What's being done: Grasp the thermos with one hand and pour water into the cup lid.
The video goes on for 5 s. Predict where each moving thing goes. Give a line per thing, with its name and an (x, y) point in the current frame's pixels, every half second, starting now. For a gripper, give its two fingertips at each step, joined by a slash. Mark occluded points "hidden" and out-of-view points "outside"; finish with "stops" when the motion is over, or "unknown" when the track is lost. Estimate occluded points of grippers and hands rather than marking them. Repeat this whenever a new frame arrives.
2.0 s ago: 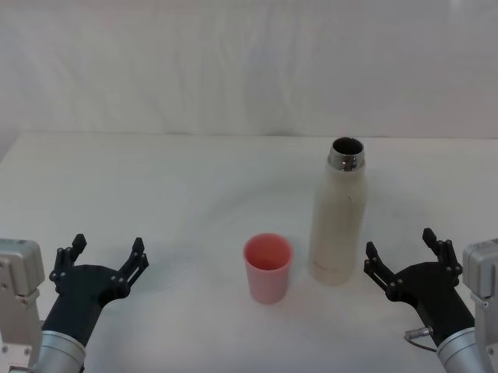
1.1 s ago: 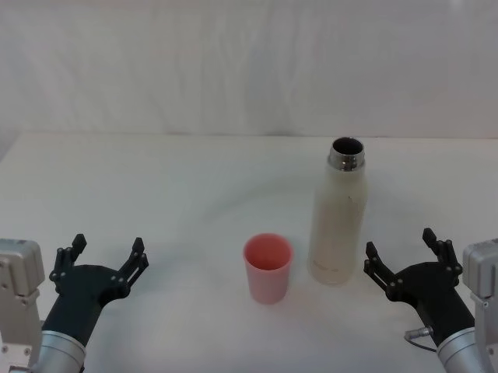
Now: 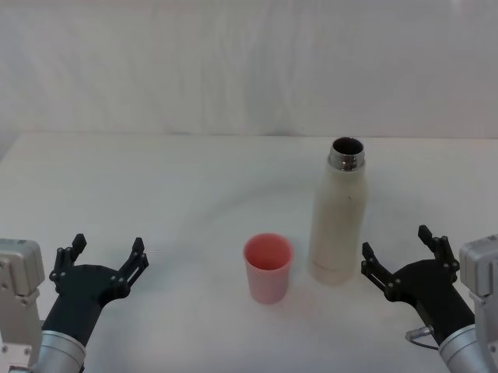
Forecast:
robot's right gripper: (369, 246)/(422, 232) (363, 244)/(413, 228) (350, 245)/(396, 228) (337, 240)/(382, 222) (333, 239)/(378, 220) (329, 234)/(374, 216) (325, 232)/(370, 214) (323, 228)/(367, 210) (318, 224)/(362, 206) (318, 219)/(361, 202) (317, 218)/(361, 201)

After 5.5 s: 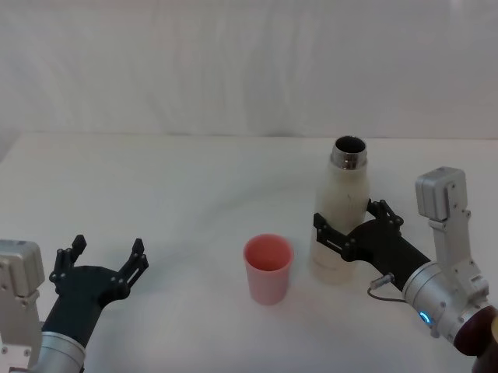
cream thermos bottle: (341, 211) (355, 202) (370, 192) (366, 195) (357, 201) (353, 207) (352, 213) stops
robot's right gripper: (318, 217)/(360, 201) (323, 214)/(365, 198) (346, 202)/(391, 180) (349, 207)/(391, 172) (340, 221)/(375, 180) (336, 233)/(363, 189) (335, 236)/(357, 193) (335, 239)/(353, 195) (337, 241)/(351, 198) stops

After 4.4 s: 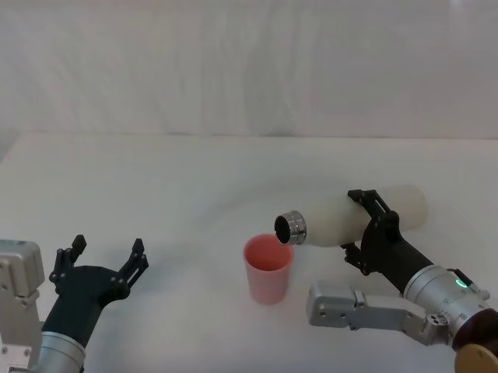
cream thermos bottle: (354, 217) (352, 216) (353, 216) (353, 214) (353, 210) (353, 207) stops
robot's right gripper: (340, 239)/(353, 196) (338, 239)/(350, 196) (340, 240)/(349, 197) (341, 238)/(348, 195) (341, 236)/(347, 194) (341, 235)/(346, 193) (341, 234)/(345, 192) (340, 233)/(343, 191) stops

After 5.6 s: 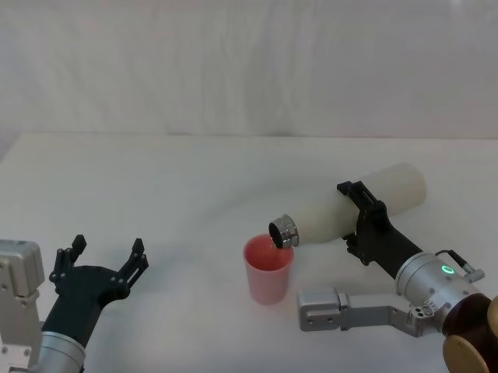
cream thermos bottle: (350, 204) (350, 205) (356, 198) (366, 185) (374, 188) (368, 187) (350, 189) (335, 189) (329, 189) stops
robot's right gripper: (340, 231)/(342, 189) (340, 231)/(342, 189) (342, 224)/(355, 181) (349, 208)/(382, 166) (351, 199)/(394, 170) (346, 194)/(390, 176) (327, 193)/(369, 180) (313, 192)/(354, 180) (308, 193)/(349, 179) stops

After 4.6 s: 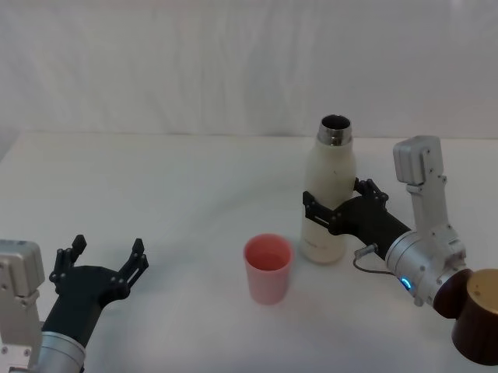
robot's right gripper: (307, 195)/(348, 181) (308, 197)/(348, 182) (308, 199)/(348, 185) (306, 200)/(349, 184) (307, 200)/(349, 184) (309, 201)/(351, 185) (312, 202)/(354, 187) (313, 205)/(355, 189) (322, 212)/(365, 195) (334, 223)/(378, 207) (327, 246)/(370, 227)

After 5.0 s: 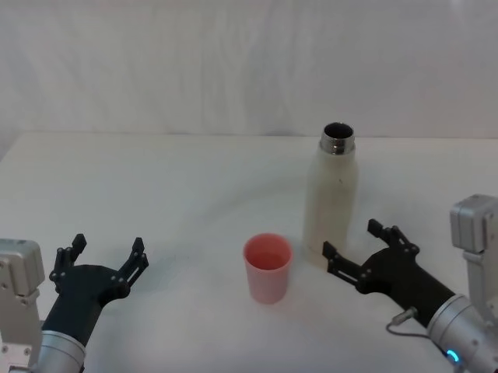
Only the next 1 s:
robot's right gripper: (327, 246)/(370, 227) (307, 255)/(349, 236) (306, 256)/(348, 237)

